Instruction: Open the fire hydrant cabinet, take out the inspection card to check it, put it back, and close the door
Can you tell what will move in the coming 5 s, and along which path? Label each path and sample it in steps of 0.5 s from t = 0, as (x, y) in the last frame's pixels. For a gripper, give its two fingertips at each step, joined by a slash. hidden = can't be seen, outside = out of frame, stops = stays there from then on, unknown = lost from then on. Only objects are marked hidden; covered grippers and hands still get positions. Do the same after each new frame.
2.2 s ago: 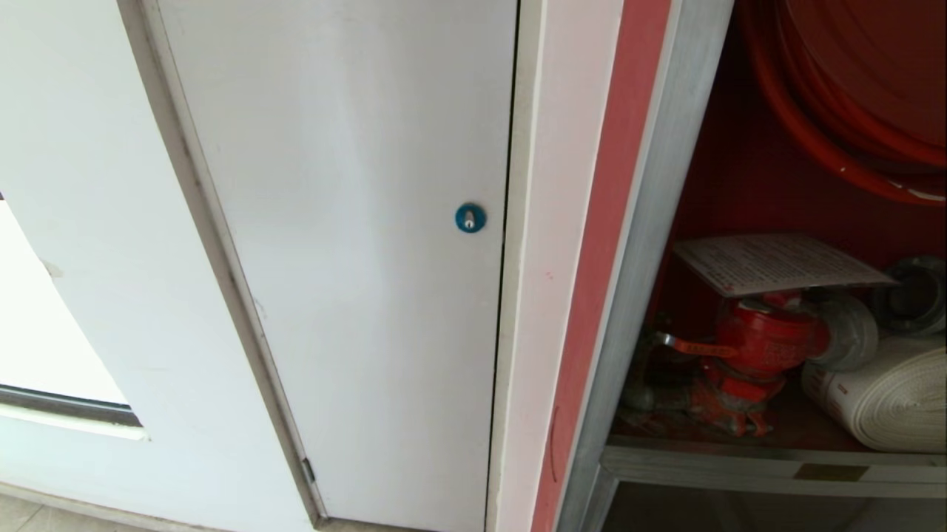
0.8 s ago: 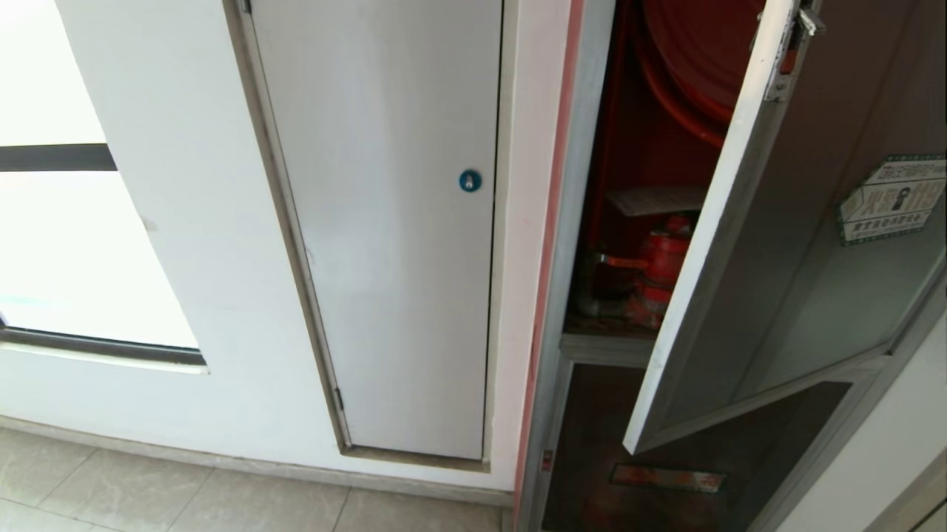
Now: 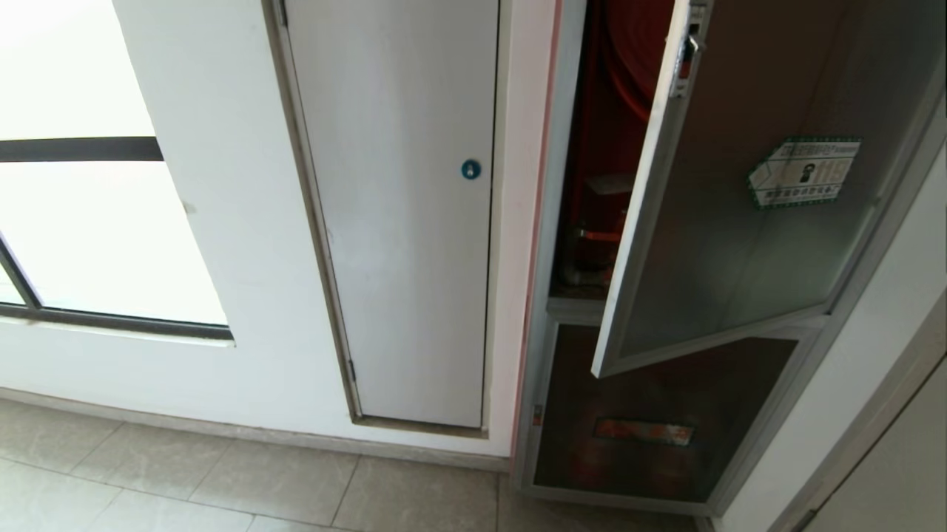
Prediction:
black gripper with white tips: outside outside outside outside outside outside (937, 369)/(935, 374) (803, 242)/(800, 248) (664, 188)/(661, 193) (627, 175)/(623, 180) (617, 173)/(613, 177)

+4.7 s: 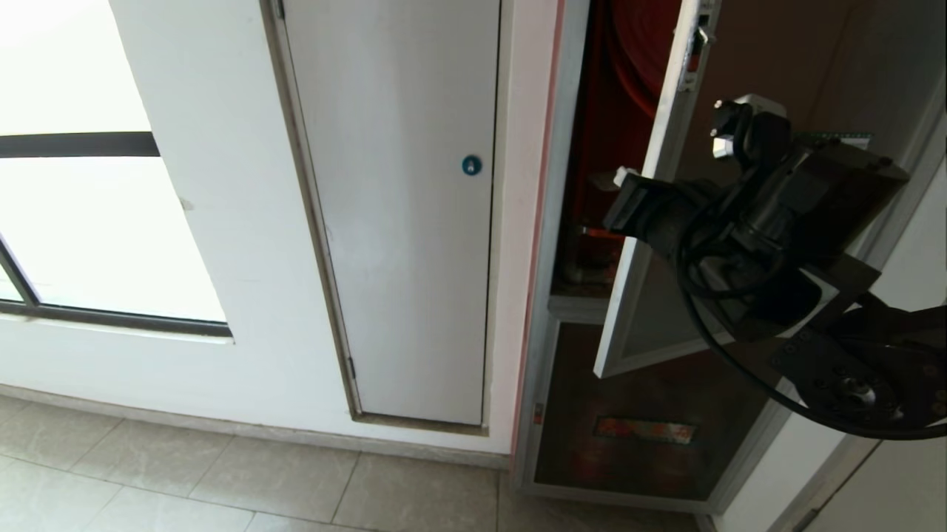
black gripper with white tips: (620, 173)/(616, 177) (616, 173)/(611, 177) (611, 173)/(607, 177) (611, 171)/(606, 175) (618, 163)/(613, 168) (625, 156)/(620, 161) (631, 149)/(627, 153) (638, 141)/(633, 145) (643, 135)/(638, 139) stops

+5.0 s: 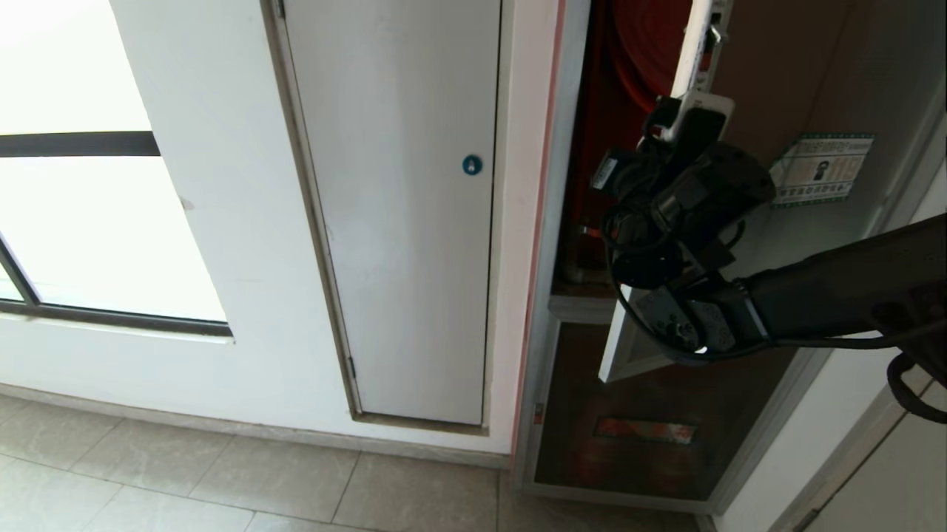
metal-framed glass cabinet door: (780, 164) (793, 169) (808, 174) (837, 194) (854, 210) (863, 222) (871, 236) (879, 258) (888, 287) (896, 306) (902, 310)
black gripper with white tips: (648, 137)/(644, 142) (670, 136)/(666, 141) (697, 137)/(692, 142) (768, 123)/(762, 126) (817, 118)/(811, 121) (842, 122)/(836, 125) (860, 133)/(854, 136) (887, 143)/(882, 146) (924, 152)/(920, 156) (944, 157)/(940, 161) outside

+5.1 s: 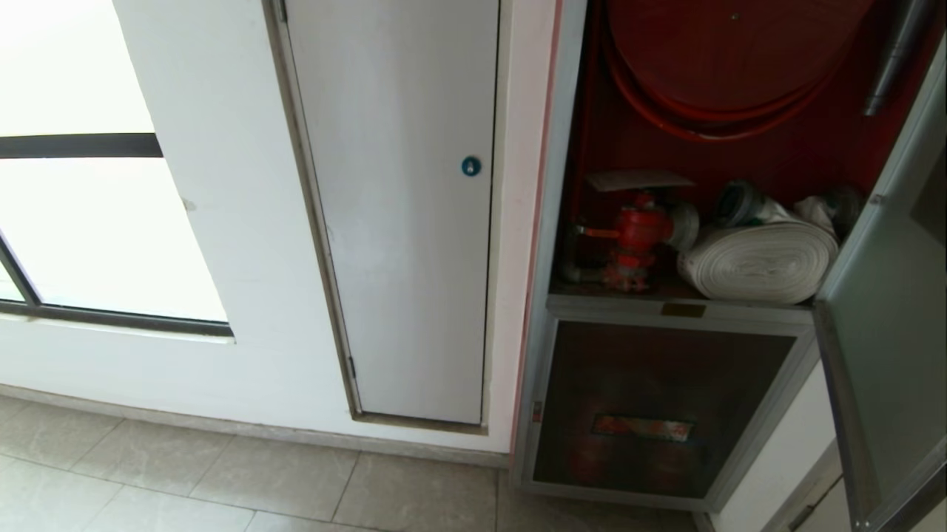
metal-framed glass cabinet door: (904, 310) (908, 299) (910, 288) (910, 278) (910, 270) stops

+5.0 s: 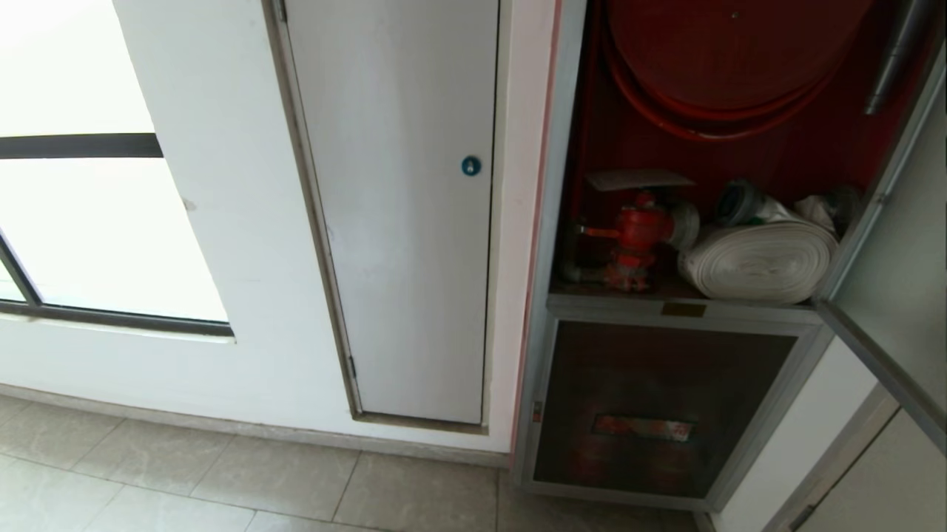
metal-framed glass cabinet door: (910, 263) (910, 263) (910, 263) (910, 263) (910, 263) (910, 266) (919, 315) (934, 364) hidden hidden hidden

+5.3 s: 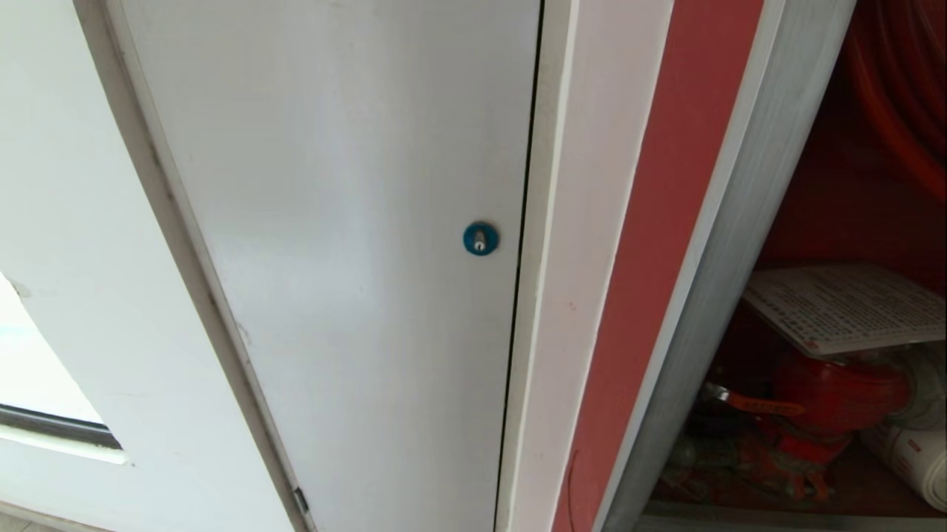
black gripper with white tips: outside outside outside outside outside outside outside outside (906, 392)/(886, 467) (864, 331)/(838, 425) (817, 285)/(787, 387)

